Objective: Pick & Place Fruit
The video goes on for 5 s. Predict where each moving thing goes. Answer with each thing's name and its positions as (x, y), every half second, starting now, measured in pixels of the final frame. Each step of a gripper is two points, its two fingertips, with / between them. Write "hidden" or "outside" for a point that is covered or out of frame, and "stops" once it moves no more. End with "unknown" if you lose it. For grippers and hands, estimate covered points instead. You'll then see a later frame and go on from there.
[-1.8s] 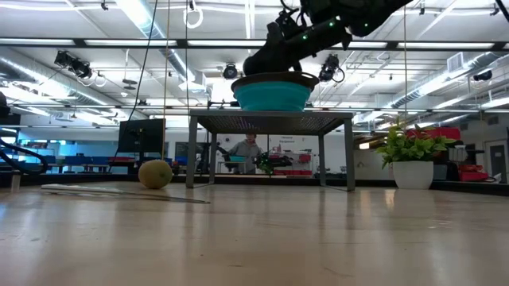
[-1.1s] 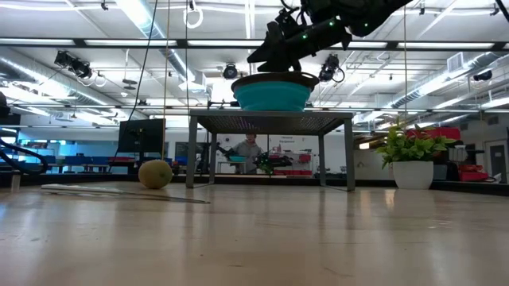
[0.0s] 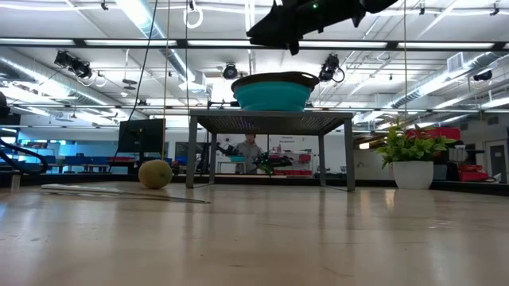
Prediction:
robot's right gripper: (248, 34)/(251, 41) (255, 30)/(256, 33) (285, 13)/(285, 14) (311, 6)/(311, 7) (351, 8)/(350, 9) (374, 13)/(374, 14) (384, 30)/(384, 31) (388, 43)/(388, 43) (394, 47)/(393, 48) (398, 55)/(398, 55) (400, 69)/(400, 69)

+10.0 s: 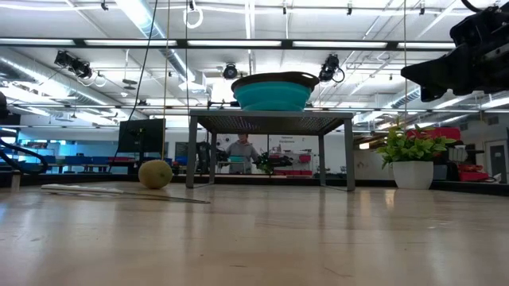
robot's left gripper: outside outside outside (155, 5)/(155, 5) outside (175, 11)/(175, 11) (167, 33)/(167, 33) (167, 38)/(167, 38) (163, 65)/(163, 65) (152, 86)/(152, 86) (146, 115)/(144, 115)

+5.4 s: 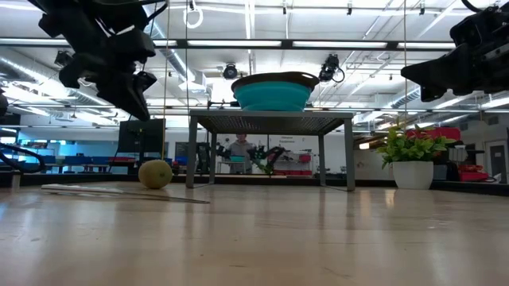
robot's left gripper: (146, 119)/(145, 119) (152, 119)/(140, 122) (156, 134)/(130, 144) (160, 147)/(128, 158) (166, 153)/(135, 166) (168, 155)/(137, 167) (164, 161)/(131, 172) (167, 163)/(135, 174) (167, 169)/(136, 181) (169, 171)/(139, 184) (167, 172)/(141, 183)

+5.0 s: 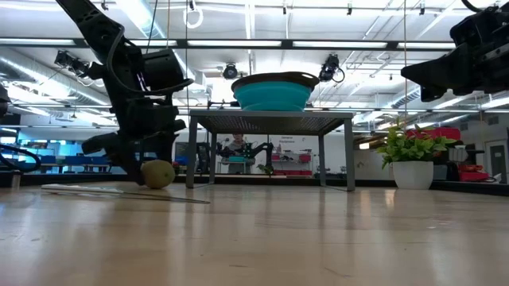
yellow-green round fruit: (157, 174) (158, 174) (157, 167) (156, 154) (155, 138) (154, 124) (154, 110) (154, 89) (172, 60) (182, 50) (191, 34)
robot's left gripper: (167, 172)/(141, 183) (165, 173)/(143, 182) (165, 172)/(143, 181) (166, 147)/(146, 157) (162, 137)/(147, 144) (157, 127)/(146, 133) (157, 109)/(148, 114) (156, 96)/(148, 101) (177, 61)/(173, 63) (183, 58)/(180, 59) (198, 33)/(199, 32)

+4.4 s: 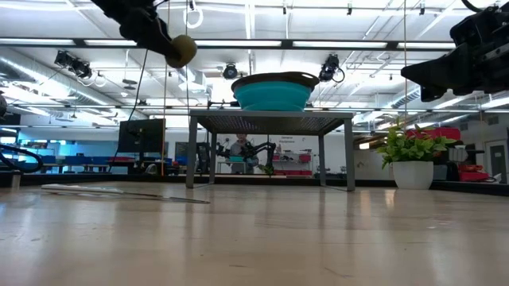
yellow-green round fruit: (181, 52) (189, 36) (196, 22) (214, 2) (233, 11) (237, 18) (246, 42) (244, 42) (245, 41) (243, 45) (249, 41)
robot's left gripper: (183, 56)/(180, 59) (197, 35)/(198, 34) (199, 28)/(201, 26) (217, 8)/(220, 5) (235, 19)/(239, 12) (238, 27)/(243, 21) (245, 47)/(251, 43) (243, 48)/(250, 44) (245, 47)/(251, 41) (242, 49)/(249, 46) (248, 46)/(255, 43)

